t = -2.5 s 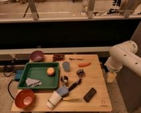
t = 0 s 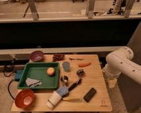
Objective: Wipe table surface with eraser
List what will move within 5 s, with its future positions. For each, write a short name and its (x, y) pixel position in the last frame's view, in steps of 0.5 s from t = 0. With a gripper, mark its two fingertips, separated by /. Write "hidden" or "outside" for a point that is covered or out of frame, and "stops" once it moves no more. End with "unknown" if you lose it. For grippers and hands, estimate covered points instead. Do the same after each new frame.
black eraser: (90, 95) (90, 95) (90, 95) (90, 95) (90, 95) (90, 95) (90, 93) (90, 92) (90, 91) (89, 90) (88, 94)
robot's right gripper: (110, 87)/(102, 71) (110, 90)/(100, 74) (108, 91)/(97, 76) (104, 98)/(93, 83) (101, 102)/(90, 87) (95, 102)/(84, 89) (92, 100)/(85, 93) (90, 94)/(89, 93) (89, 93)/(88, 92) (88, 91)/(87, 90) (86, 94)/(85, 94)

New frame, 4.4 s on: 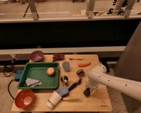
black eraser: (89, 90) (88, 93) (90, 99) (94, 98) (96, 93) (91, 93) (86, 92) (84, 94) (91, 95) (97, 96) (96, 95)
metal tongs: (72, 100) (72, 100) (72, 100) (72, 100) (72, 100) (72, 100) (72, 100) (70, 101) stops
robot's right gripper: (88, 91)/(88, 90) (86, 93)/(85, 92) (88, 98)/(87, 98) (93, 99)/(92, 98) (95, 92)/(94, 91) (91, 91)/(90, 90) (86, 92)/(86, 91) (80, 95)/(79, 95) (87, 98)/(86, 97) (97, 98)/(96, 98) (94, 93)/(94, 92)

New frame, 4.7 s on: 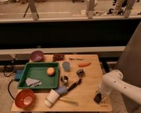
black eraser: (100, 97) (94, 94) (88, 92) (82, 90) (87, 94) (92, 96) (98, 96) (96, 93) (87, 90) (84, 91) (91, 96)
robot's right gripper: (98, 96)/(97, 96) (91, 91)/(90, 90) (89, 90)/(88, 89) (80, 90)/(80, 89) (83, 92)/(82, 92) (91, 98)/(90, 97) (98, 97)/(97, 96) (94, 92)/(93, 92) (84, 89)/(83, 89) (81, 90)/(80, 90) (89, 96)/(88, 96)

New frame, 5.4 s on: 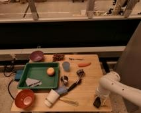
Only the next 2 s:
black eraser: (98, 101) (96, 97) (91, 95) (84, 93) (84, 94)
robot's right gripper: (96, 100)/(95, 100) (98, 99)/(97, 98) (88, 94)/(87, 93) (79, 92)/(78, 92) (81, 94)/(80, 93)

